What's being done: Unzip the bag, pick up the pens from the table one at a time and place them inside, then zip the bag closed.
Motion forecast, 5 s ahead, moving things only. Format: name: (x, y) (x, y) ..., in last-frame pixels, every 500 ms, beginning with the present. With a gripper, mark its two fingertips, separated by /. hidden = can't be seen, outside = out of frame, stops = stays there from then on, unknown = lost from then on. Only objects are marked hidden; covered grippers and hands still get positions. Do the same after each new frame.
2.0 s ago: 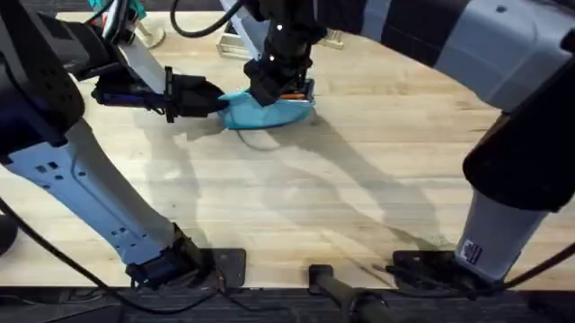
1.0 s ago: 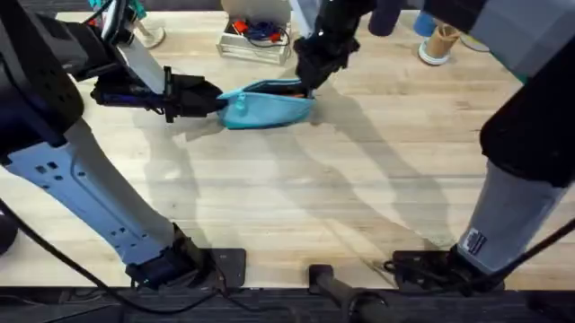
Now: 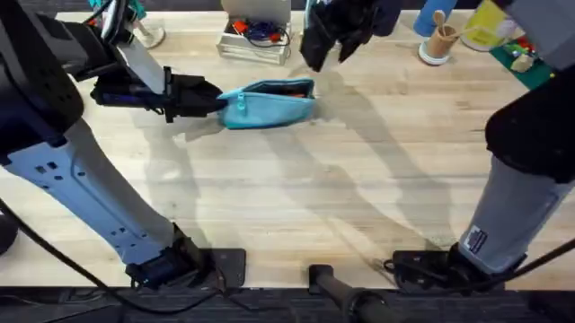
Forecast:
robot's right gripper: (320, 67)/(336, 60) (306, 82)/(353, 72) (295, 79)/(349, 73) (257, 95)/(312, 92) (234, 100)/(287, 99) (242, 119)/(288, 116) (233, 107)/(278, 103) (229, 100)/(274, 97) (227, 103)/(269, 104) (227, 98)/(267, 100) (229, 99)/(260, 100)

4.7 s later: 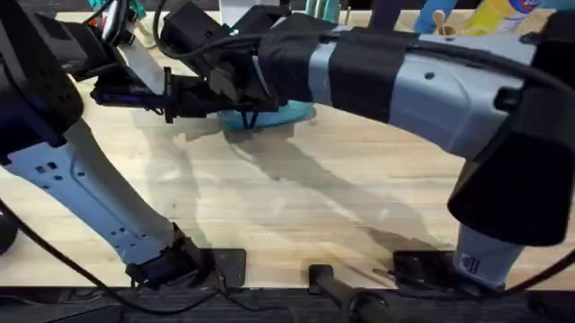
robot's right gripper: (228, 98)/(264, 99) (233, 103)/(259, 103) (239, 104)/(254, 104) (242, 102)/(247, 103) (244, 103)/(245, 103) (245, 103)/(245, 103) (246, 104)/(246, 104) (247, 101)/(247, 101) (244, 94)/(244, 94) (252, 88)/(252, 88) (258, 91)/(258, 91)

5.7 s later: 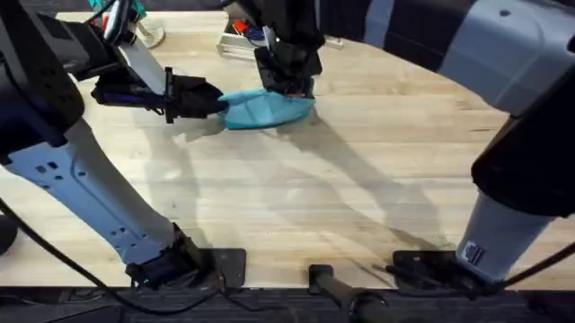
robot's left gripper: (227, 100)/(227, 100) (227, 100)/(227, 100) (226, 100)/(226, 100) (226, 100)/(226, 100) (227, 101)/(227, 101) (227, 101)/(227, 101) (227, 101)/(227, 101) (227, 101)/(227, 101) (227, 101)/(227, 101) (225, 94)/(227, 111) (223, 91)/(226, 118)
robot's right gripper: (286, 86)/(286, 86) (299, 87)/(299, 87) (321, 85)/(321, 85) (329, 81)/(329, 81) (354, 77)/(354, 77) (359, 75)/(359, 75) (339, 71)/(354, 70) (320, 66)/(370, 57) (328, 70)/(383, 58) (324, 80)/(380, 62) (324, 79)/(381, 61)

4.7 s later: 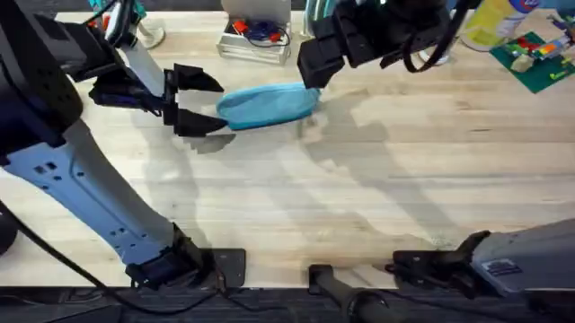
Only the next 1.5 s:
robot's left gripper: (223, 90)/(226, 118) (221, 89)/(223, 116) (192, 64)/(199, 98) (162, 50)/(182, 83)

